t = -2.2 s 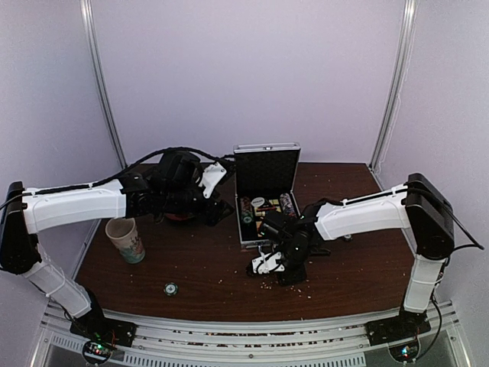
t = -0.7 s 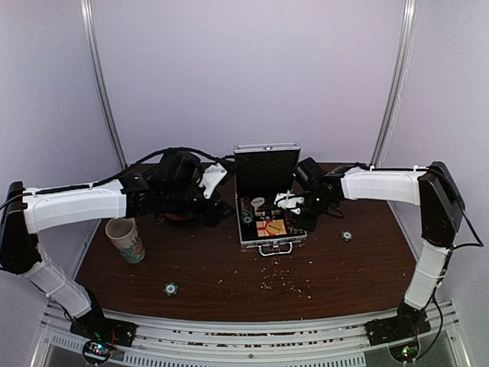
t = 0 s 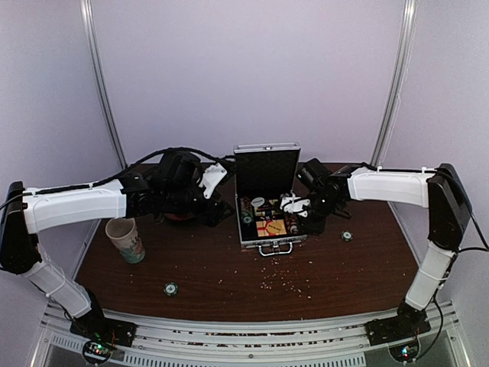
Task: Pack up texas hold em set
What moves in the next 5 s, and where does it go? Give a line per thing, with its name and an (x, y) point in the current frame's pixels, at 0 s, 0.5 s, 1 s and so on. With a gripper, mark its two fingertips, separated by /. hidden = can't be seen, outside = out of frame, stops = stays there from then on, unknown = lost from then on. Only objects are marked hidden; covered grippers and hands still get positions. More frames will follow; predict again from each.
robot's right gripper: (302, 233)/(306, 218) (305, 234)/(308, 221) (303, 229)/(307, 216) (299, 230)/(304, 215) (294, 231)/(300, 215) (294, 232)/(300, 217) (313, 224)/(320, 210) (340, 229)/(350, 217) (346, 239)/(356, 228) (345, 239)/(353, 231) (341, 242)/(347, 236)

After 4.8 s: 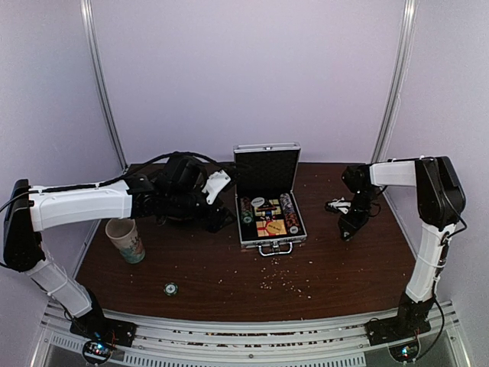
green poker chip stack: (346, 236) (323, 257) (279, 258) hidden hidden hidden hidden hidden (248, 222) stops
robot's left gripper: (222, 204)/(235, 220) (222, 205)/(235, 220) (212, 191)/(226, 206) (189, 166)/(206, 177) (187, 166)/(205, 177) (187, 166)/(204, 177) (187, 166)/(204, 177) (188, 166)/(205, 177) (190, 175)/(207, 185) (179, 223)/(193, 231) (167, 275)/(182, 285)
robot's right gripper: (343, 239)/(350, 233) (320, 262)/(324, 253) (277, 261)/(279, 250) (254, 231)/(257, 219) (247, 226)/(249, 214) (247, 226)/(250, 214) (246, 225)/(249, 209) (246, 226)/(249, 209) (251, 218)/(257, 199) (304, 236)/(313, 220) (310, 226)/(319, 211)

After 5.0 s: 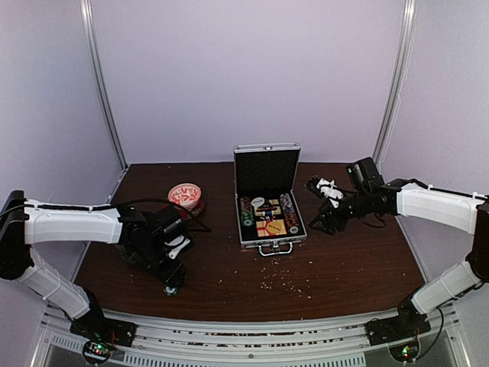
robot's left gripper: (167, 275)/(182, 285) (166, 281)/(180, 291) (166, 284)/(178, 292) (167, 286)/(178, 293) (168, 286)/(177, 293) (188, 252)/(198, 259) (233, 224)/(242, 230) (244, 222)/(253, 228) stops
robot's right gripper: (310, 226)/(319, 211) (309, 228)/(318, 213) (308, 231)/(317, 216) (308, 233)/(317, 218) (308, 236)/(317, 221) (308, 236)/(317, 221) (308, 237)/(317, 221) (309, 238)/(317, 222) (309, 238)/(318, 222) (310, 241)/(318, 225) (310, 243)/(318, 227)

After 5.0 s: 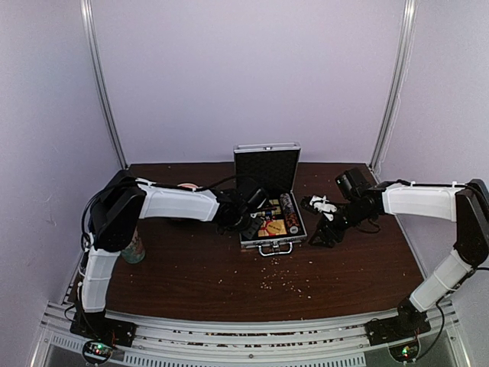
robot's left gripper: (244, 221)/(256, 229) (243, 220)/(258, 231) (239, 219)/(252, 228) (240, 219)/(253, 228) (239, 218)/(252, 227) (236, 216)/(252, 226) (237, 223)/(252, 232) (237, 222)/(252, 230) (236, 221)/(252, 229) (236, 222)/(251, 230) (214, 212)/(231, 222)
robot's right gripper: (310, 243)/(318, 227) (310, 243)/(317, 227) (310, 244)/(318, 228) (310, 245)/(318, 229) (310, 246)/(317, 230) (310, 246)/(318, 230) (310, 247)/(318, 231) (310, 248)/(318, 232) (311, 250)/(318, 233) (310, 248)/(317, 232) (315, 226)/(326, 208)

